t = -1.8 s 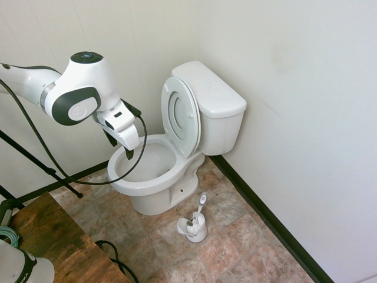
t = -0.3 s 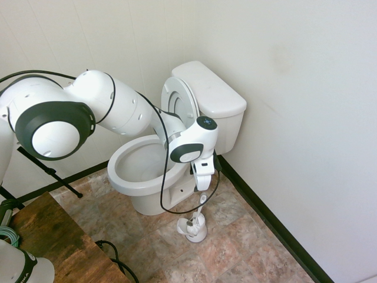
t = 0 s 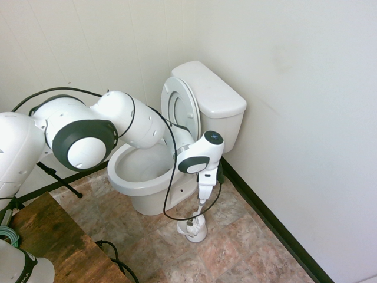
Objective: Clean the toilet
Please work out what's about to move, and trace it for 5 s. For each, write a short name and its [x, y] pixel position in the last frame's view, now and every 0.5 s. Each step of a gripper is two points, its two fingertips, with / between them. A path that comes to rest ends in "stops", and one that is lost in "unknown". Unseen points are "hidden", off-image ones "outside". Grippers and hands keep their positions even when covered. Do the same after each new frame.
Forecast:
white toilet brush: [197, 215] [197, 215] [197, 215] [197, 215] [197, 215] [197, 215] [195, 216] [194, 217] [193, 217] [191, 216] [186, 208]
robot gripper: [196, 186]/[200, 200] [196, 189]/[199, 204] [197, 191]/[200, 206] [198, 192]/[200, 206] [198, 194]/[200, 207] [200, 201]/[201, 205] [197, 203]/[198, 207] [194, 205]/[195, 209] [191, 205]/[192, 209] [187, 203]/[188, 207] [181, 190]/[182, 194]

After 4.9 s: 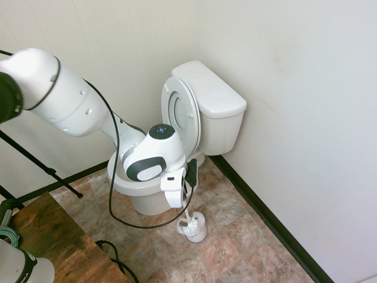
white toilet brush: [188, 212] [172, 182] [159, 165] [147, 149] [148, 145] [152, 145] [155, 148] [160, 148] [158, 147] [153, 146] [146, 150]
robot gripper: [183, 194]/[184, 198] [166, 161]/[167, 165] [150, 143]/[150, 146] [135, 126]/[134, 129] [137, 123]/[136, 126] [143, 124]/[141, 126] [146, 127]/[145, 129] [153, 127]/[152, 129] [152, 125]/[150, 127] [143, 124]/[141, 127] [132, 130]/[130, 133]

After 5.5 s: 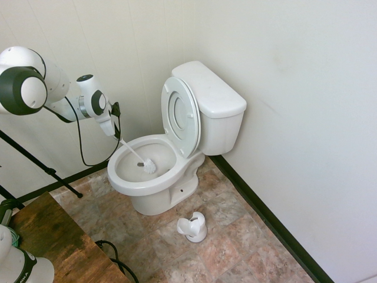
white toilet brush: [136, 155] [144, 165] [153, 161] [151, 152] [146, 144] [143, 141] [154, 163] [165, 182] [174, 189] [181, 198] [186, 208]
robot gripper: [120, 137]/[118, 140] [128, 149]/[127, 151] [139, 145]/[137, 147] [137, 134]/[135, 137] [130, 125]/[128, 128] [126, 120]/[124, 123] [138, 141]/[136, 145] [153, 162]/[151, 166] [167, 171]/[166, 176] [177, 181]/[176, 185] [183, 192]/[183, 196]

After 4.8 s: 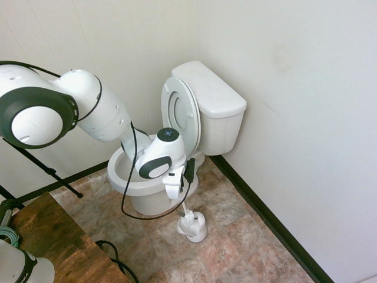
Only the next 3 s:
white toilet brush: [184, 206] [189, 212] [192, 215] [194, 217] stops
robot gripper: [180, 189]/[180, 193] [186, 197]/[187, 201] [191, 201]/[192, 205] [196, 204]/[196, 208] [198, 203]/[199, 207] [200, 200]/[202, 207] [200, 197]/[203, 209]

